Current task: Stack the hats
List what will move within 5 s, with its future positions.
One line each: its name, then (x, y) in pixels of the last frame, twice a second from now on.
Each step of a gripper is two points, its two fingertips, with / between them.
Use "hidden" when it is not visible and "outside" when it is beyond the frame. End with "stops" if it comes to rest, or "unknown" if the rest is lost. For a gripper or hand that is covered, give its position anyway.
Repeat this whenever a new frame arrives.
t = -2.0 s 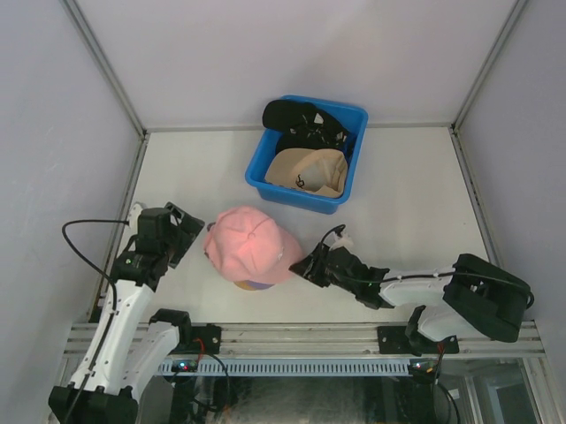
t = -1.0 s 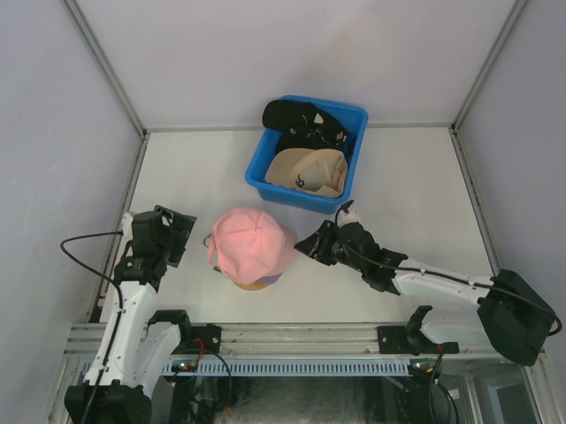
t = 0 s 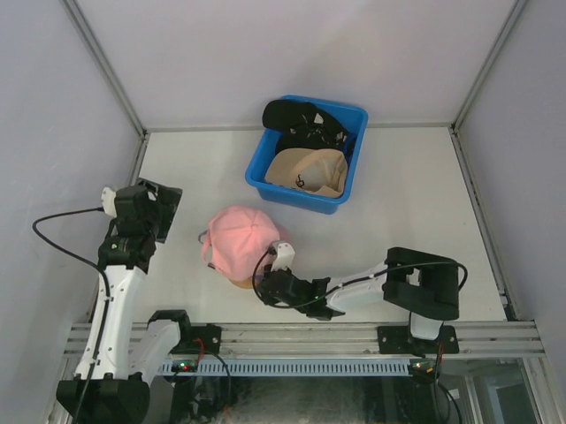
pink cap: (245, 243) (237, 237) (229, 221) stops
purple cap: (245, 248) (235, 240) (228, 225) stops
wooden hat stand: (246, 261) (237, 254) (231, 240) stops
robot's left gripper: (168, 220)/(178, 191) (164, 209)/(176, 180) (160, 209)/(172, 180) (167, 214)/(178, 188) (172, 229)/(182, 205) (186, 220)/(190, 202) (190, 212)/(192, 202) (191, 213)/(193, 204) (187, 224)/(191, 206) (181, 229)/(187, 210) (180, 229)/(186, 210)
robot's right gripper: (257, 288)/(258, 288) (254, 278)/(255, 278) (254, 265)/(255, 265) (277, 259)/(281, 259) (293, 225)/(298, 225) (290, 215)/(294, 215) (261, 180)/(271, 178) (229, 198)/(241, 195) (230, 204)/(241, 200) (228, 203)/(240, 199) (231, 201)/(237, 198)

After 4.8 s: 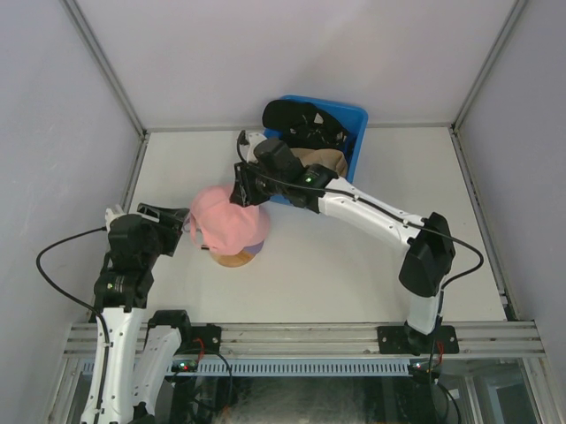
robot's left gripper: (180, 229)/(186, 210) (178, 231)/(185, 211) (178, 231)/(185, 212) (176, 234)/(184, 215) (178, 238)/(185, 222) (183, 239)/(190, 225) (188, 237)/(192, 229) (188, 234)/(190, 231) (184, 233)/(185, 232) stops

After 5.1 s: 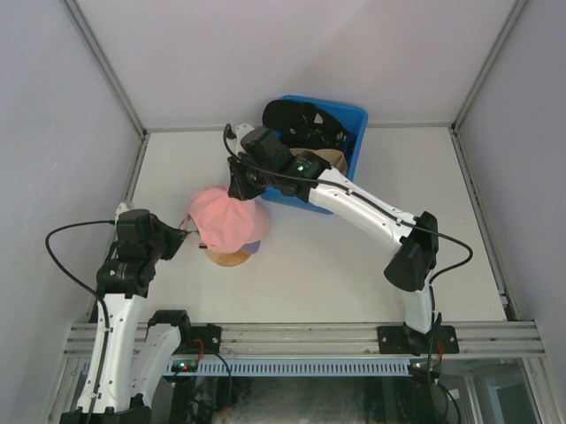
robot's left gripper: (185, 232)/(185, 232) (179, 226)/(179, 226) (176, 222)/(176, 222) (173, 218)/(173, 218) (170, 221)/(170, 221) (165, 217)/(165, 217) (163, 210)/(163, 210) (162, 213)/(163, 212) (161, 216)/(165, 211) (158, 220)/(166, 209) (159, 220)/(167, 209)
robot's right gripper: (232, 193)/(234, 192) (232, 192)/(235, 191) (235, 188)/(237, 187) (237, 186)/(240, 185) (235, 191)/(238, 190) (234, 194)/(237, 193) (235, 200)/(237, 199) (231, 203)/(237, 201) (231, 206)/(239, 203) (234, 203)/(243, 200) (229, 200)/(238, 196)

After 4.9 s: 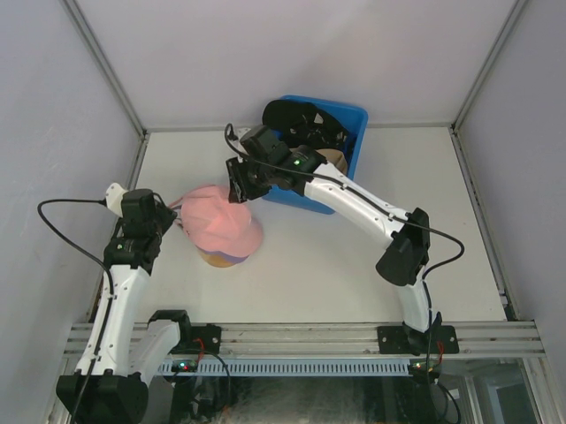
robot's left gripper: (158, 220)/(167, 209) (159, 221)/(168, 210) (161, 226)/(170, 215) (157, 230)/(168, 215) (152, 236)/(168, 214) (149, 236)/(164, 211) (139, 230)/(153, 204) (139, 226)/(153, 200) (148, 217)/(162, 191) (150, 182)/(164, 156) (166, 164)/(180, 139)
robot's right gripper: (231, 201)/(240, 197) (216, 201)/(225, 197) (209, 206)/(218, 201) (209, 205)/(219, 200) (215, 200)/(227, 195) (239, 197)/(251, 193) (269, 222)/(280, 219) (267, 225)/(275, 223) (249, 277)/(249, 277) (226, 283)/(227, 282) (218, 276)/(218, 276)

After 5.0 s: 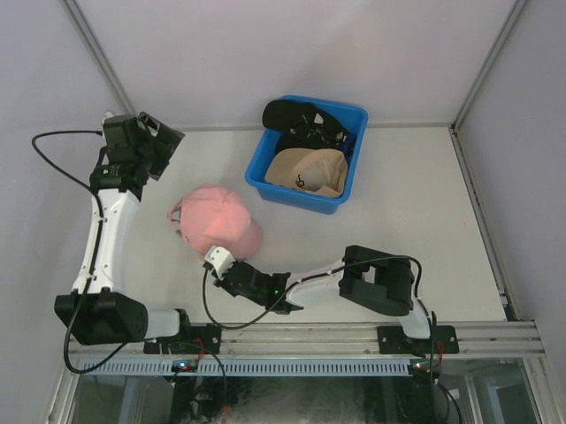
beige cap: (307, 172) (307, 172) (307, 172) (307, 172) (307, 172) (307, 172) (307, 172) (307, 172) (306, 171) (310, 167) (317, 165)
robot's left gripper: (167, 159)/(181, 135) (171, 156)/(185, 132) (171, 157)/(184, 132) (172, 162)/(185, 138) (161, 191)/(172, 165) (151, 219)/(161, 192) (151, 235)/(157, 208) (151, 236)/(157, 209) (152, 240)/(157, 212) (151, 240)/(157, 213) (154, 244)/(159, 217)
robot's right gripper: (219, 273)/(219, 273) (234, 254)/(234, 254) (236, 252)/(236, 252) (248, 274)/(249, 272) (284, 194)/(294, 191) (298, 158)/(311, 157) (288, 186)/(302, 183) (294, 190)/(307, 185) (295, 188)/(307, 183) (302, 185)/(312, 181) (313, 180)/(319, 179)

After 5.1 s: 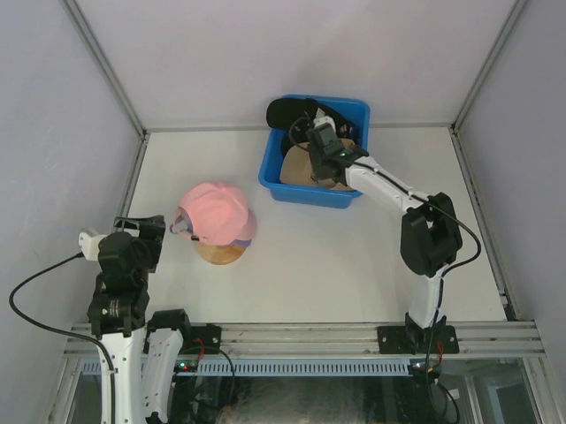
beige cap: (319, 165) (320, 166) (320, 165) (320, 165) (318, 160) (315, 154) (300, 142) (285, 131) (282, 128) (274, 129) (268, 137)
robot's left gripper: (154, 244)/(159, 217) (151, 245)/(157, 217) (147, 243)/(153, 216) (144, 244)/(150, 216) (133, 235)/(140, 207) (147, 197)/(155, 176) (177, 172)/(186, 160) (204, 170)/(207, 162) (227, 182)/(224, 172) (235, 184)/(216, 165) (240, 180)/(216, 160)
robot's right gripper: (321, 172)/(329, 170) (339, 145)/(354, 145) (351, 146)/(364, 146) (347, 153)/(351, 152) (339, 139)/(340, 139) (324, 115)/(324, 114) (297, 112)/(298, 112) (289, 87)/(290, 87) (285, 78)/(286, 77) (269, 89)/(270, 88) (247, 117)/(248, 117)

